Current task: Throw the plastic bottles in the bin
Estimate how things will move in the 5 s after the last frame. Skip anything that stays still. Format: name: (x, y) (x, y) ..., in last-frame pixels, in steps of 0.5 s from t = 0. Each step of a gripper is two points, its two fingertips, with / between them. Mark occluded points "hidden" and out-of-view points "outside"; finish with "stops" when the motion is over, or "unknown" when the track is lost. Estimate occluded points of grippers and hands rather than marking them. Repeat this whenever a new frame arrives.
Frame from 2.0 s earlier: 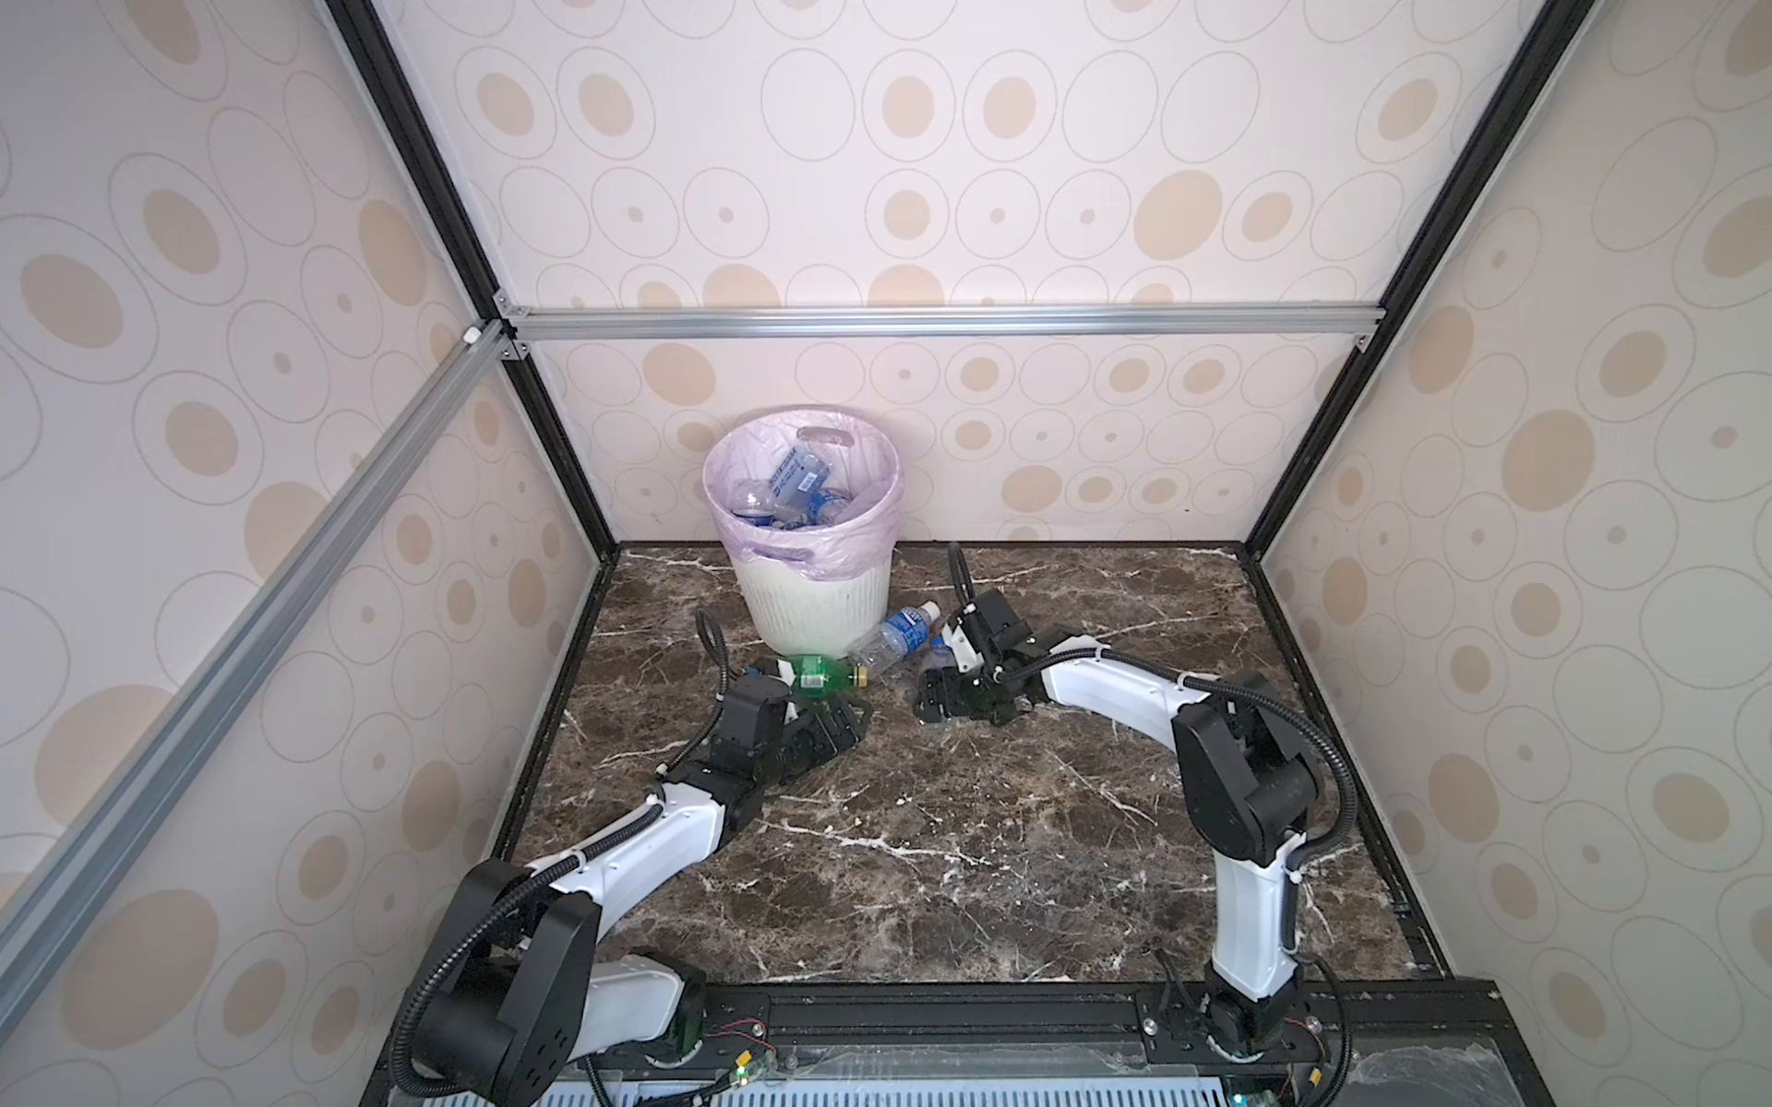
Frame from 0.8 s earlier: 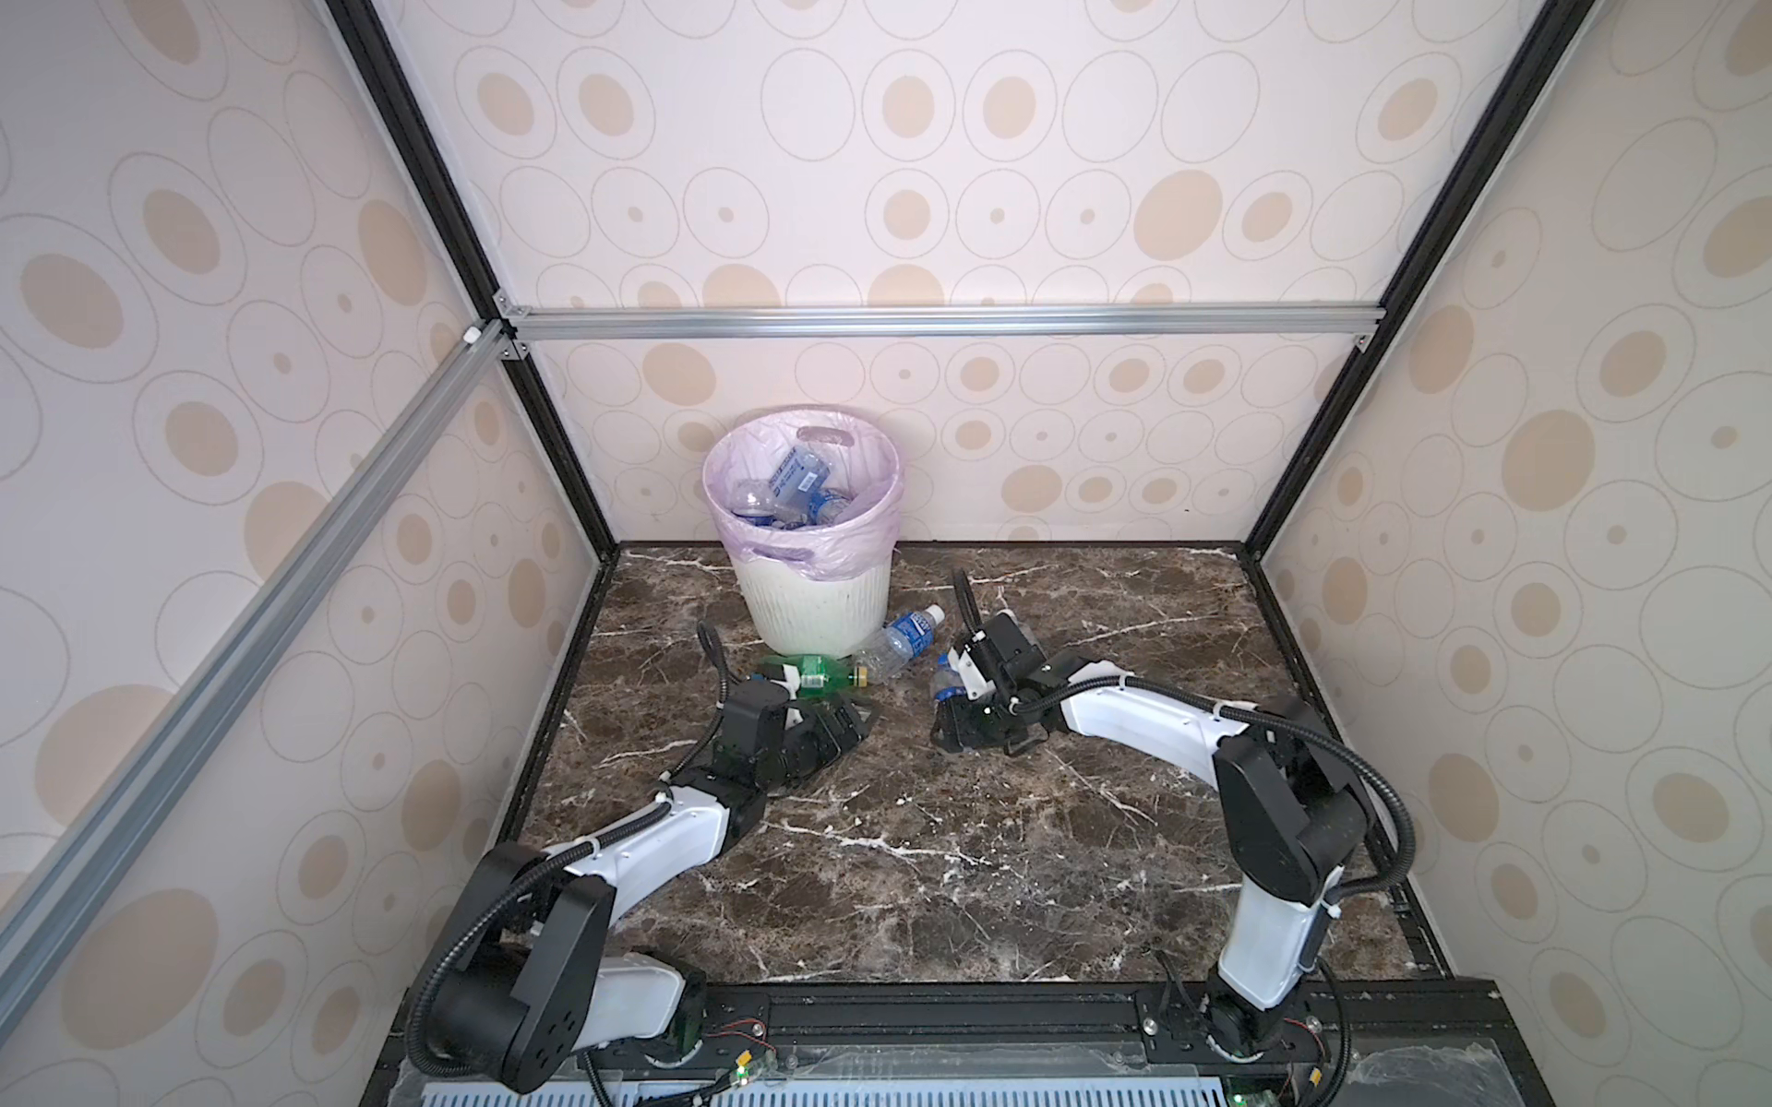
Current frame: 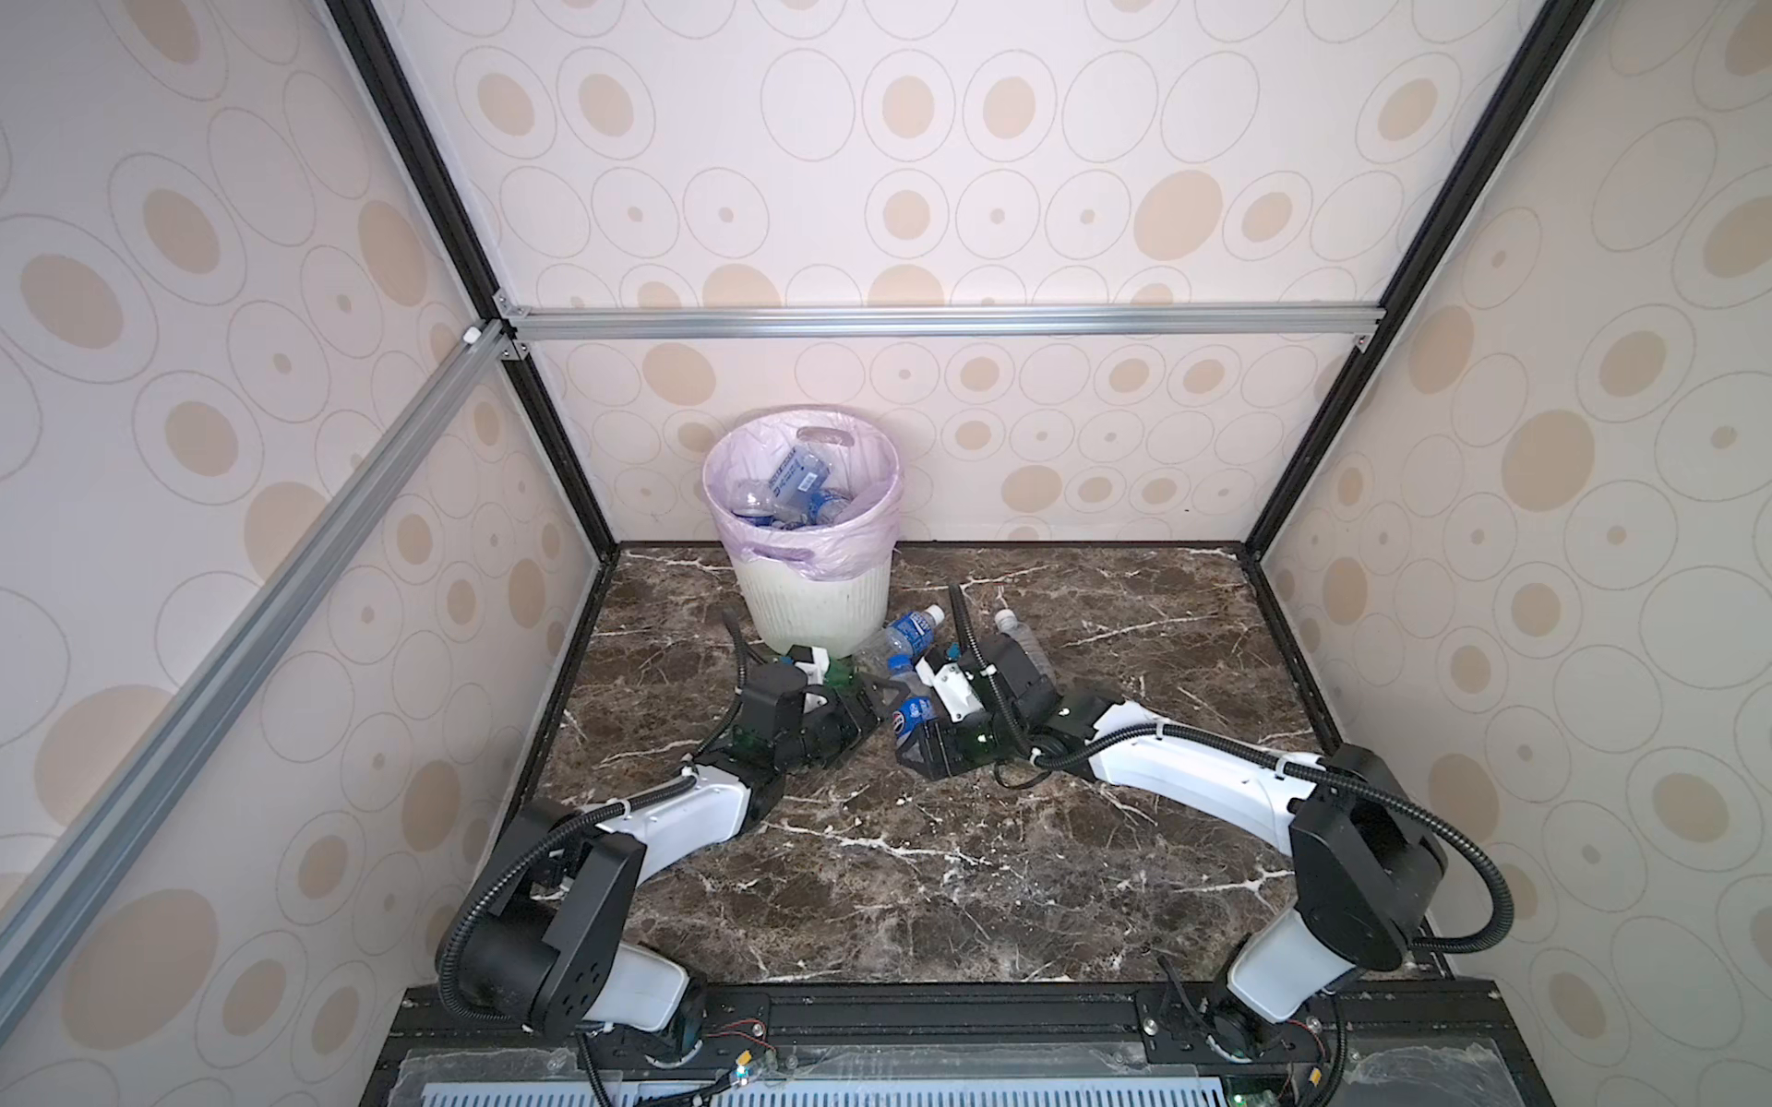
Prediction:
blue-capped bottle with blue label: (911, 717) (908, 714) (896, 702) (873, 654) (834, 550) (787, 458) (792, 499) stops
robot's left gripper: (876, 725)/(908, 690) (885, 714)/(909, 687) (885, 708)/(905, 688) (848, 643)/(871, 623) (795, 505)/(826, 488) (747, 419)/(783, 400) (765, 462)/(822, 425) (746, 516)/(803, 486) (780, 656)/(826, 622) (843, 714)/(882, 678) (858, 719)/(896, 683)
robot's right gripper: (896, 754)/(925, 744) (887, 757)/(915, 746) (885, 760)/(923, 743) (888, 708)/(940, 681) (883, 632)/(938, 603) (881, 628)/(938, 600) (874, 644)/(929, 619) (880, 654)/(937, 634) (970, 646)/(1032, 645) (1004, 677)/(1063, 679) (1002, 671)/(1046, 671)

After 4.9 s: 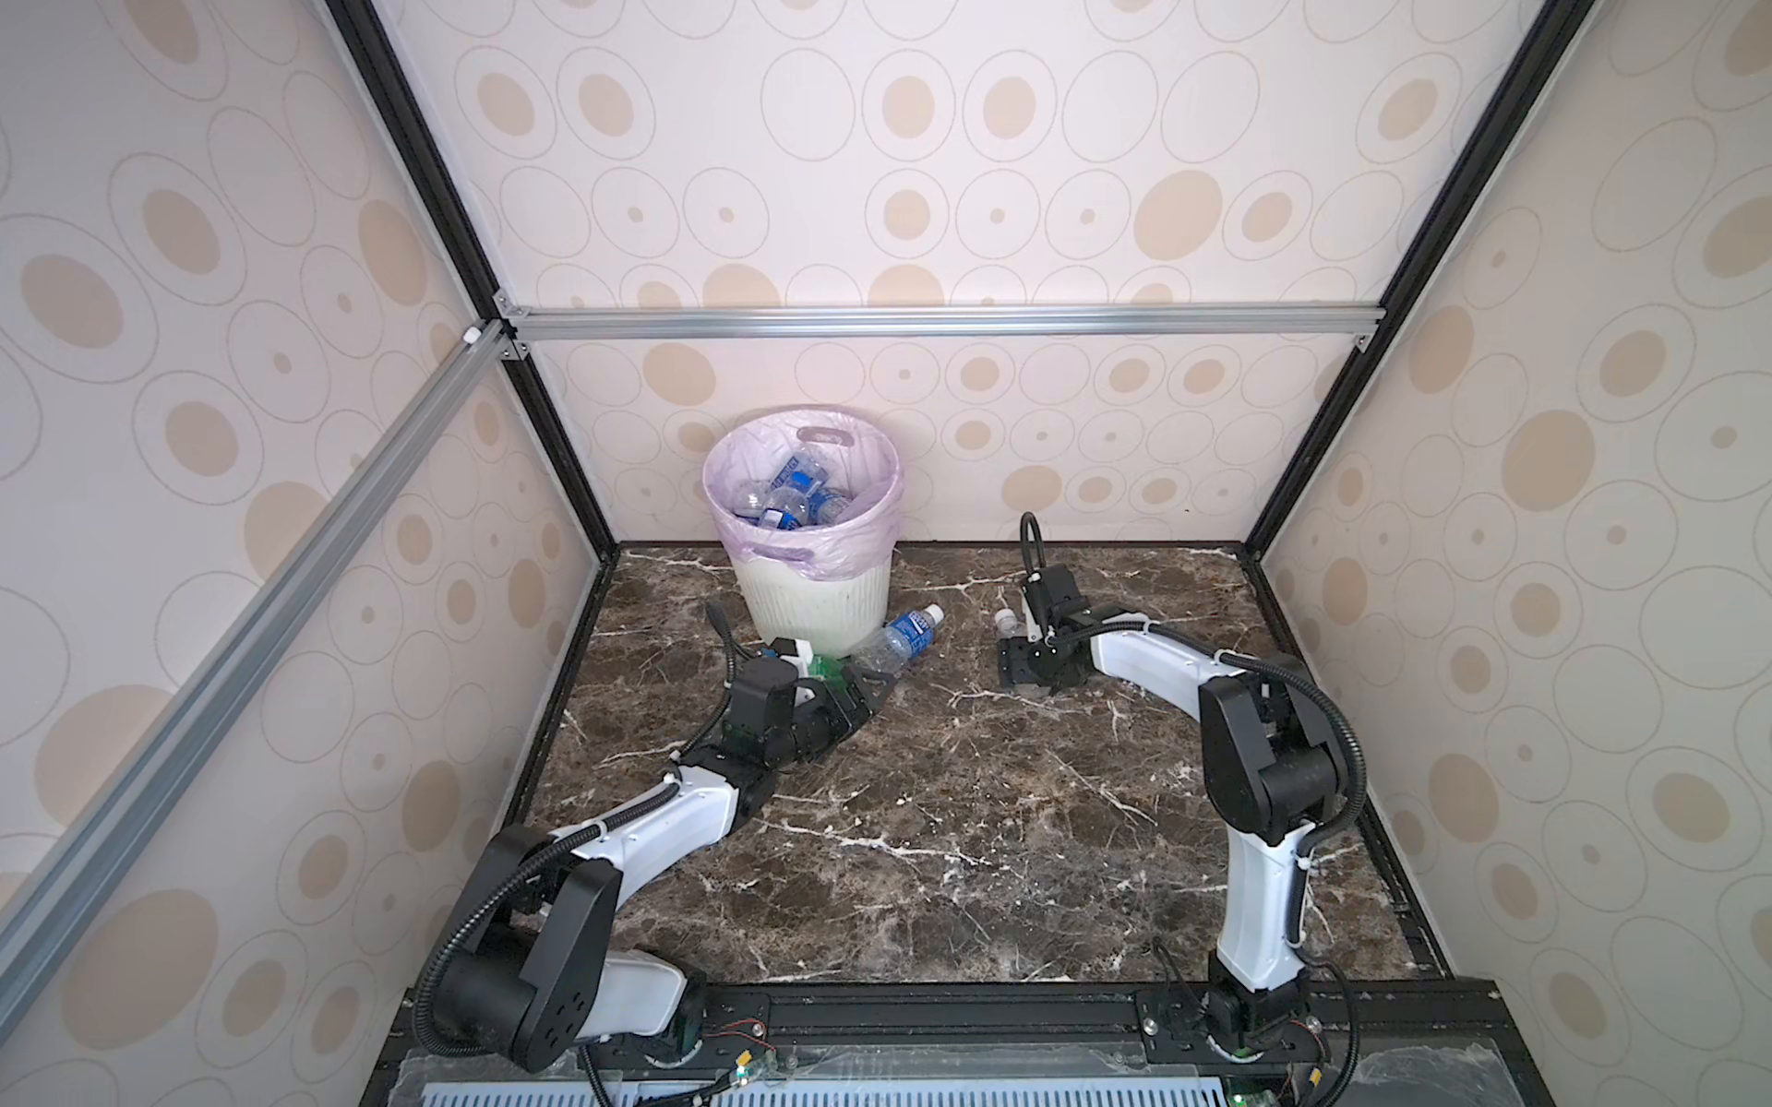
clear unlabelled bottle: (1019, 653) (1021, 660) (1024, 686) (969, 693) (943, 703) (925, 709) (905, 692) (877, 670) (903, 725) (929, 780) (947, 814)
green bottle: (811, 675) (811, 675) (811, 675) (811, 675) (811, 675) (811, 675) (811, 675) (807, 678) (788, 692) (768, 706) (754, 718)
robot's left gripper: (856, 718)/(894, 682) (867, 720)/(904, 684) (884, 732)/(922, 695) (898, 725)/(932, 692) (906, 710)/(932, 684) (909, 702)/(927, 684) (894, 694)/(912, 675) (839, 627)/(856, 606) (768, 500)/(786, 477) (762, 499)/(780, 477) (755, 602)/(785, 567)
robot's right gripper: (1001, 667)/(1048, 667) (1012, 684)/(1041, 684) (1014, 724)/(1042, 724) (968, 734)/(994, 729) (929, 747)/(953, 738) (924, 747)/(954, 734) (919, 736)/(966, 715) (930, 688)/(984, 662) (909, 635)/(965, 608) (893, 653)/(948, 631) (901, 790)/(955, 765)

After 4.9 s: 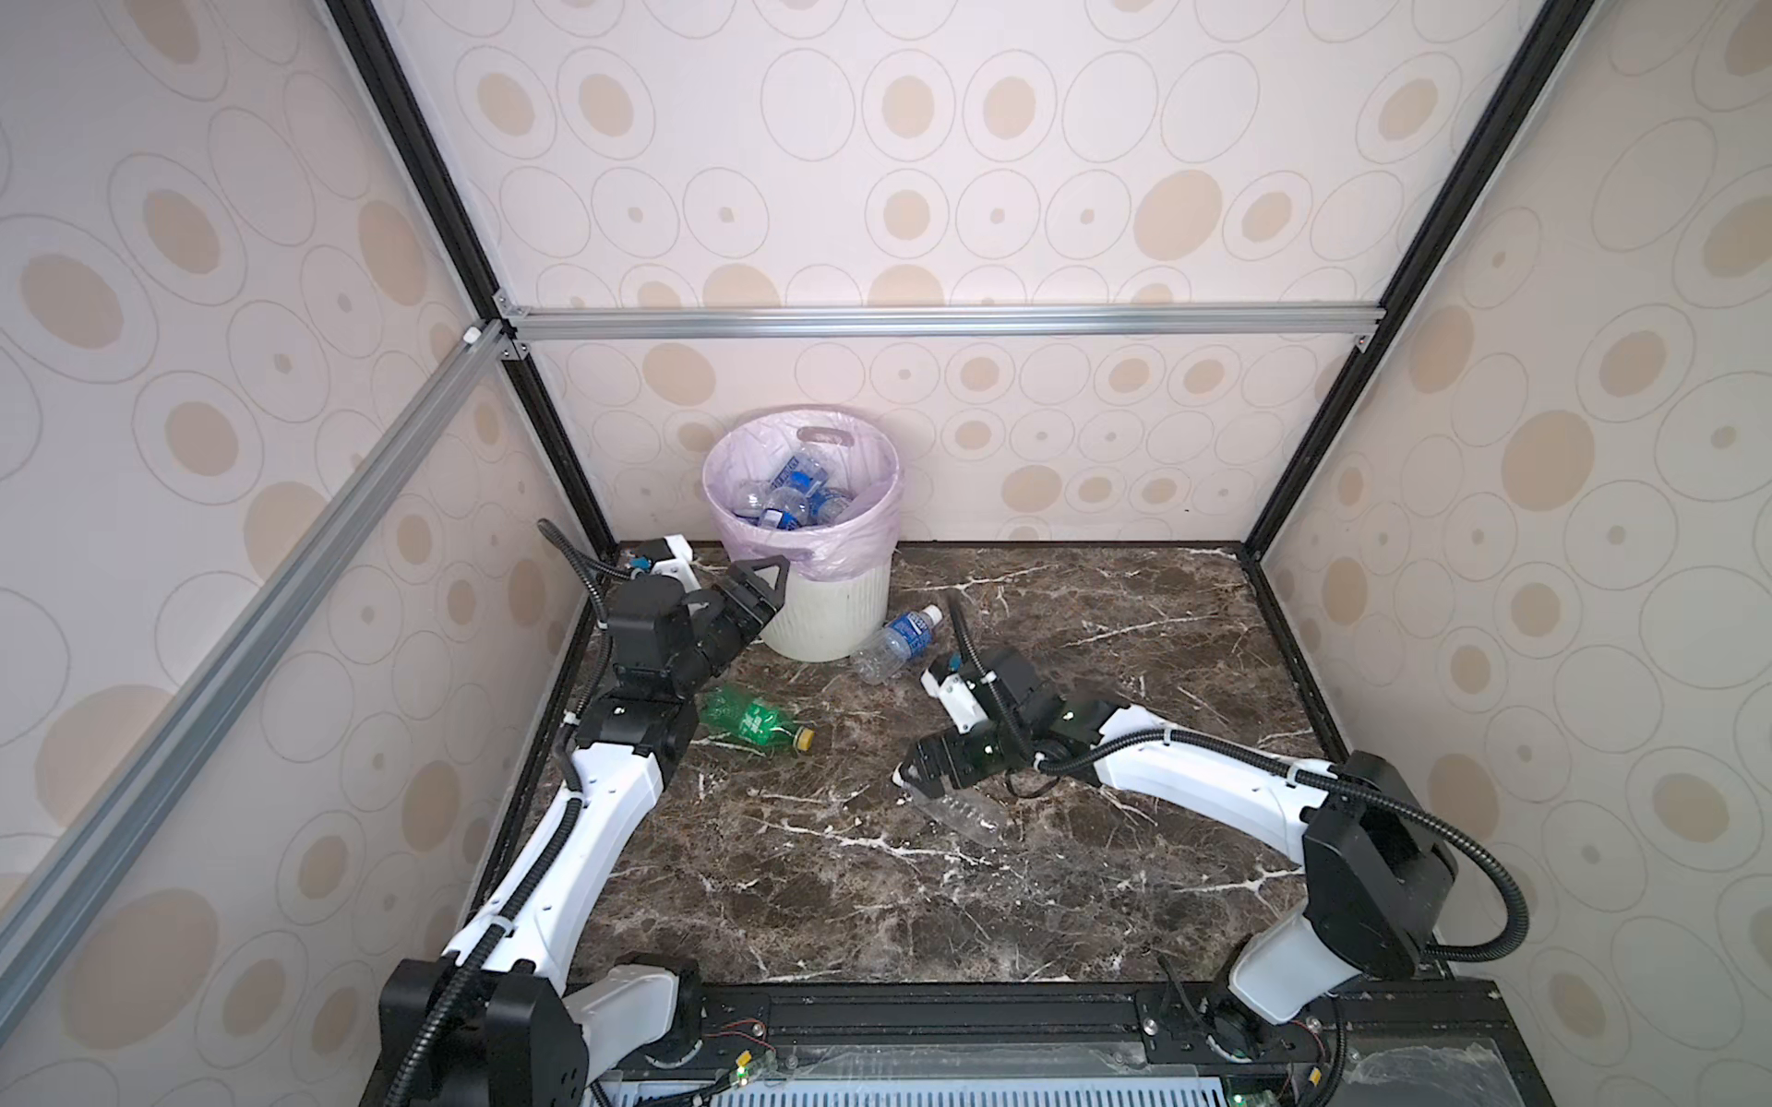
clear unlabelled bottle: (947, 814) (950, 816) (941, 797) (922, 752) (902, 696) (895, 679) (882, 654) (823, 518) (795, 418) (842, 490) (842, 490)
robot's left gripper: (756, 593)/(784, 561) (760, 639)/(794, 595) (785, 677)/(817, 632) (844, 696)/(876, 652) (875, 699)/(903, 661) (891, 686)/(909, 662) (875, 658)/(891, 636) (809, 524)/(824, 502) (773, 401)/(790, 379) (787, 447)/(829, 399) (761, 470)/(806, 429)
robot's right gripper: (898, 768)/(952, 745) (941, 830)/(988, 805) (949, 836)/(979, 819) (920, 778)/(948, 764) (898, 737)/(928, 724) (888, 722)/(919, 710) (886, 712)/(935, 691) (911, 670)/(972, 645) (920, 657)/(982, 634) (914, 665)/(974, 644) (913, 665)/(971, 647)

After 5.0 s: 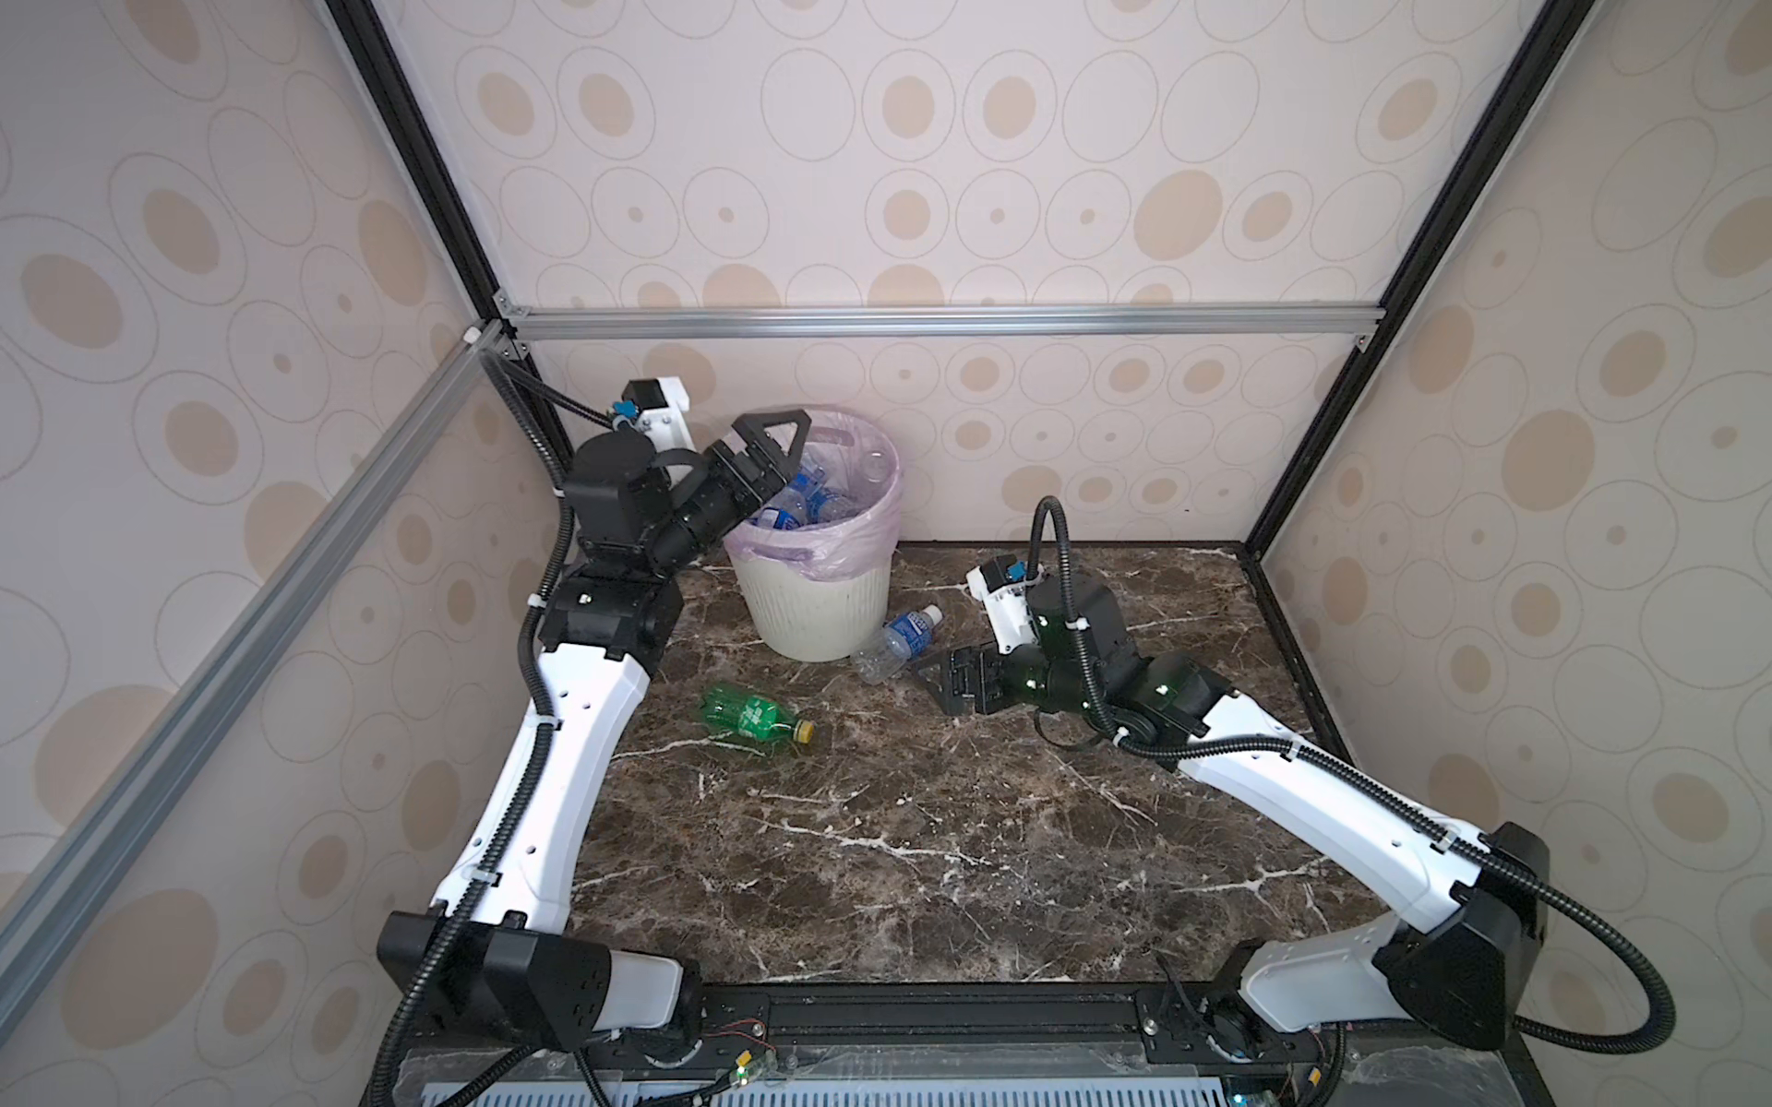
green bottle: (756, 714) (756, 714) (756, 714) (753, 714) (752, 715) (751, 714) (771, 711) (796, 701) (795, 708) (791, 689) (778, 636)
robot's left gripper: (759, 456)/(803, 416) (759, 601)/(802, 560) (710, 702)/(739, 650) (709, 727)/(734, 675) (706, 732)/(730, 678) (707, 740)/(731, 686) (720, 753)/(742, 701) (764, 735)/(786, 688) (782, 717)/(801, 679) (780, 699)/(793, 672) (764, 642)/(780, 618)
robot's right gripper: (913, 665)/(971, 647) (894, 699)/(951, 681) (821, 747)/(872, 720) (768, 743)/(818, 715) (765, 745)/(800, 724) (775, 747)/(792, 736) (792, 748)/(807, 739) (817, 738)/(834, 729) (816, 750)/(833, 741) (807, 750)/(843, 728) (821, 704)/(881, 668)

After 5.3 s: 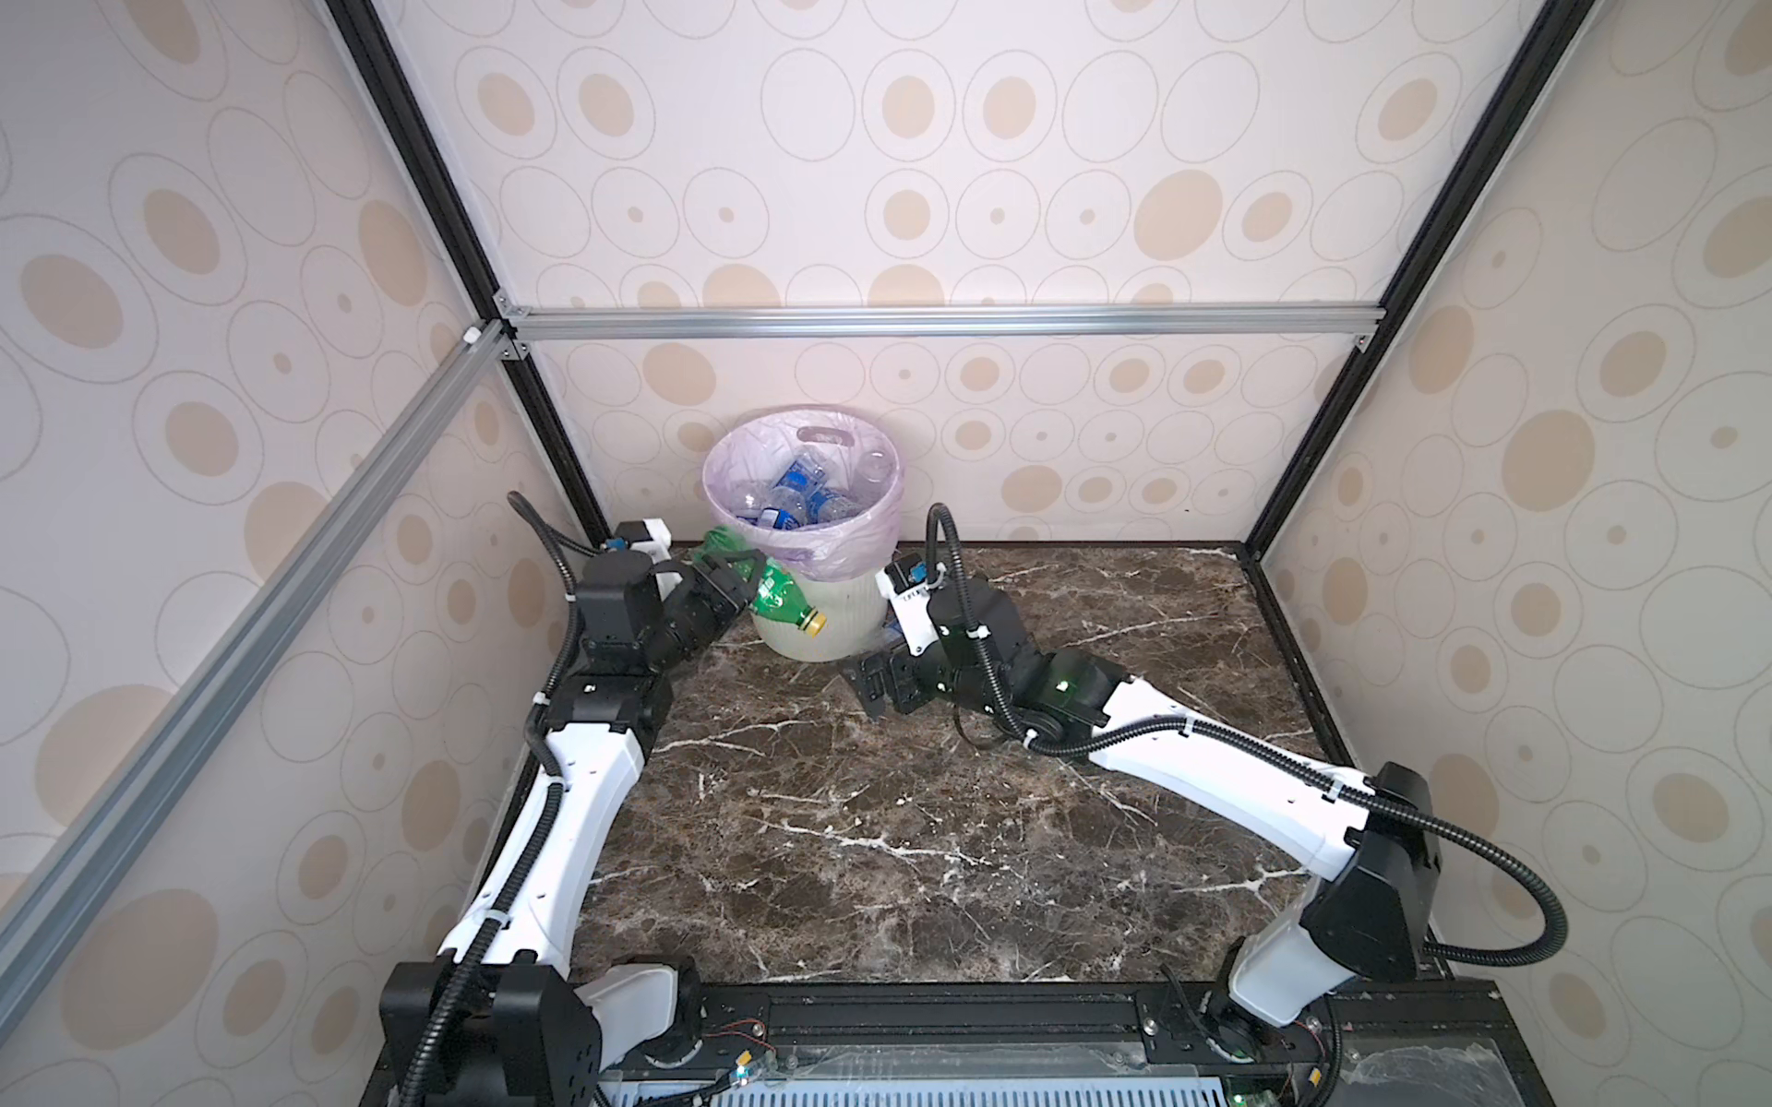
green bottle: (764, 581) (803, 529) (842, 476) stops
robot's left gripper: (743, 581)/(762, 558) (709, 395)/(727, 370) (777, 430)/(822, 384) (738, 414)/(791, 374) (762, 551)/(813, 514) (769, 637)/(816, 600) (777, 693)/(822, 654) (782, 703)/(825, 665) stops
robot's right gripper: (837, 661)/(901, 628) (884, 604)/(951, 577) (890, 625)/(955, 602) (892, 634)/(955, 614) (908, 624)/(974, 610) (915, 605)/(978, 608) (907, 597)/(962, 613) (895, 635)/(942, 654) (885, 622)/(927, 646) (879, 620)/(909, 639) (879, 625)/(908, 645)

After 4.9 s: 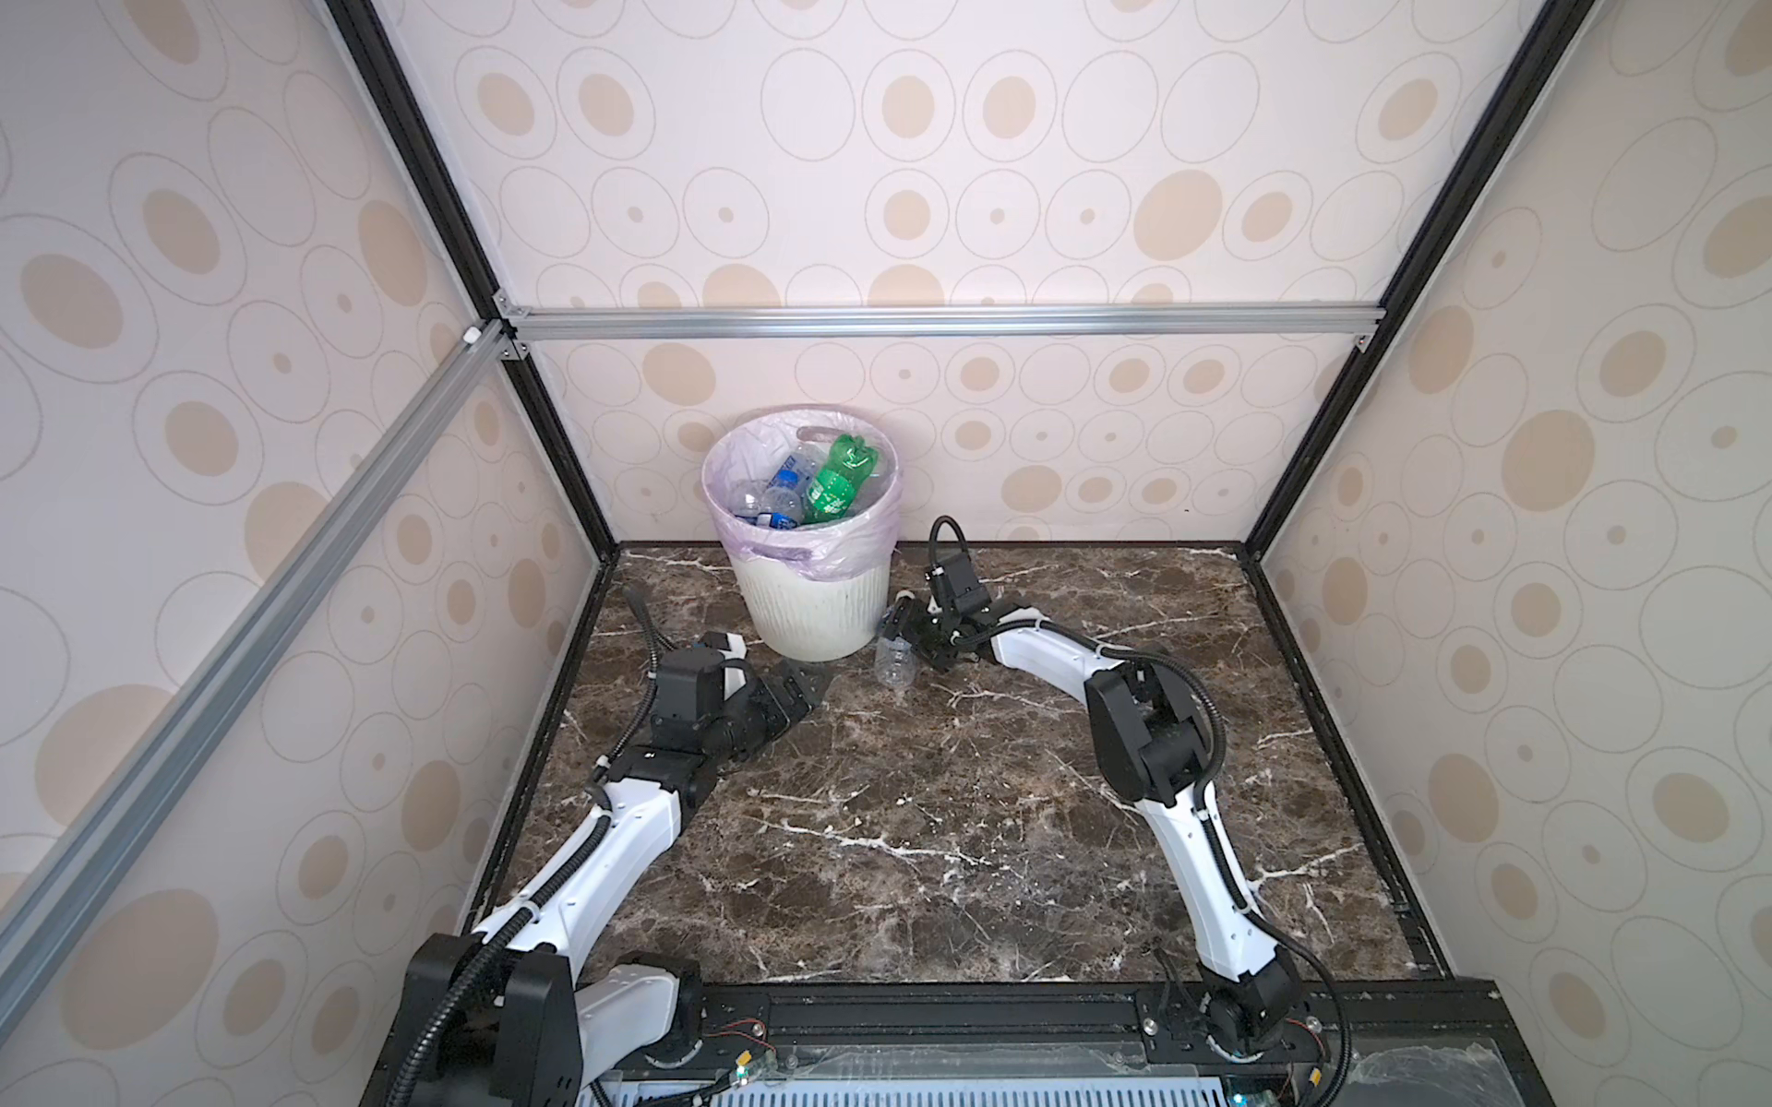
white-capped bottle with blue label: (897, 642) (906, 642) (925, 639) (930, 633) (928, 632) (922, 633) (920, 631) (881, 572) (832, 499) (760, 364) (777, 453)
robot's left gripper: (785, 714)/(828, 676) (789, 721)/(831, 683) (840, 737)/(884, 707) (882, 708)/(928, 684) (894, 691)/(940, 671) (898, 676)/(937, 659) (907, 669)/(934, 656) (897, 680)/(926, 667) (836, 588)/(871, 577) (741, 384)/(785, 371) (737, 465)/(804, 440)
robot's right gripper: (877, 623)/(909, 646) (891, 641)/(917, 657) (910, 622)/(934, 640) (915, 621)/(938, 640) (911, 619)/(935, 640) (905, 621)/(929, 642) (902, 618)/(925, 640) (898, 606)/(936, 638) (948, 569)/(993, 599) (951, 575)/(999, 601) (944, 585)/(991, 613)

